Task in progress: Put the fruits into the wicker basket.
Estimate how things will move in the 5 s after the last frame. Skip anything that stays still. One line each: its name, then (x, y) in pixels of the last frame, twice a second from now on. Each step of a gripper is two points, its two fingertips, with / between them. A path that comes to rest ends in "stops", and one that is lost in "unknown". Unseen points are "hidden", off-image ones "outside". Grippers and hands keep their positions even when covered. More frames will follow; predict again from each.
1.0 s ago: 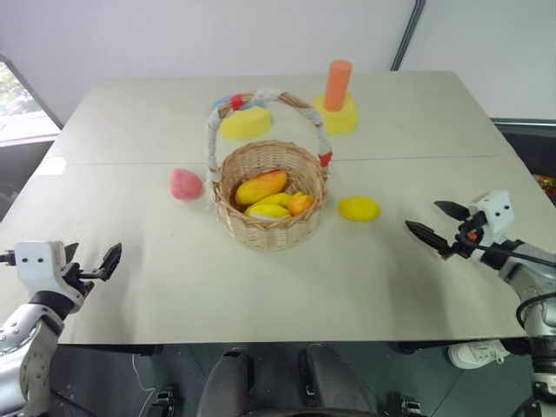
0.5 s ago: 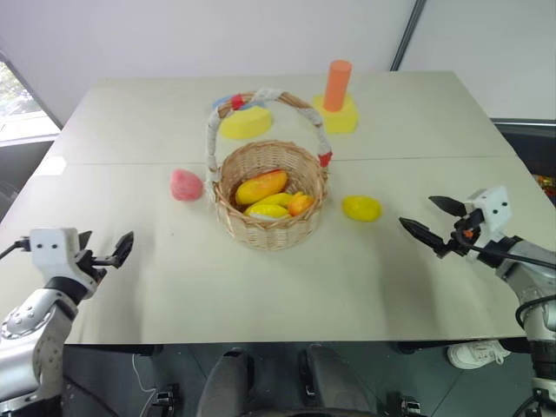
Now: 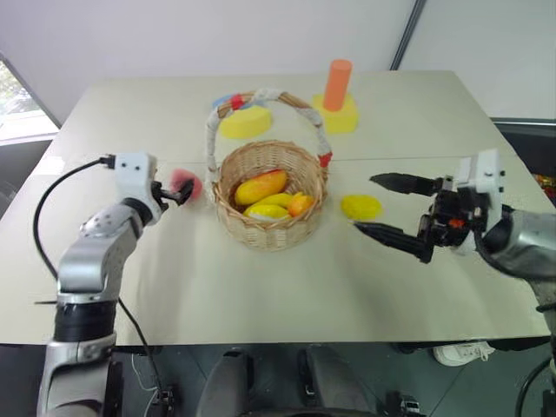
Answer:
pink peach: (186, 185) (189, 183) (178, 184) (245, 172) (290, 176) (295, 176) (295, 176) (293, 177) (291, 177) (294, 180) (424, 123)
yellow lemon: (361, 208) (361, 208) (361, 208) (361, 208) (361, 208) (361, 208) (367, 202) (319, 199) (276, 191) (273, 189) (381, 109)
wicker basket: (270, 178) (270, 178) (270, 178) (270, 178) (270, 178) (270, 178) (270, 178) (270, 178) (270, 178) (274, 169) (404, 101)
orange-yellow mango: (261, 187) (261, 187) (261, 187) (261, 187) (262, 182) (262, 182) (262, 182) (258, 181) (253, 180) (256, 179) (393, 107)
yellow banana: (271, 203) (271, 203) (271, 203) (271, 203) (271, 203) (271, 203) (271, 203) (271, 203) (271, 203) (273, 202) (385, 129)
yellow and white fruit: (268, 213) (268, 213) (268, 213) (268, 213) (268, 213) (268, 213) (268, 213) (268, 213) (268, 213) (267, 206) (373, 128)
small orange fruit: (301, 204) (301, 204) (301, 204) (301, 204) (301, 204) (301, 204) (301, 204) (301, 204) (301, 204) (301, 203) (406, 142)
left gripper: (159, 181)/(193, 180) (175, 175)/(203, 175) (165, 180)/(191, 182) (235, 153)/(264, 175) (268, 162)/(298, 192) (242, 191)/(267, 227) (196, 193)/(224, 222) (198, 189)/(227, 218) (212, 183)/(240, 213) (217, 183)/(246, 213) (221, 181)/(249, 211)
right gripper: (369, 178)/(352, 223) (332, 190)/(320, 242) (328, 184)/(314, 235) (347, 171)/(329, 215) (375, 185)/(350, 215) (376, 197)/(354, 221) (379, 200)/(366, 217) (357, 183)/(337, 207) (344, 161)/(320, 188) (328, 157)/(317, 162) (454, 114)/(448, 113)

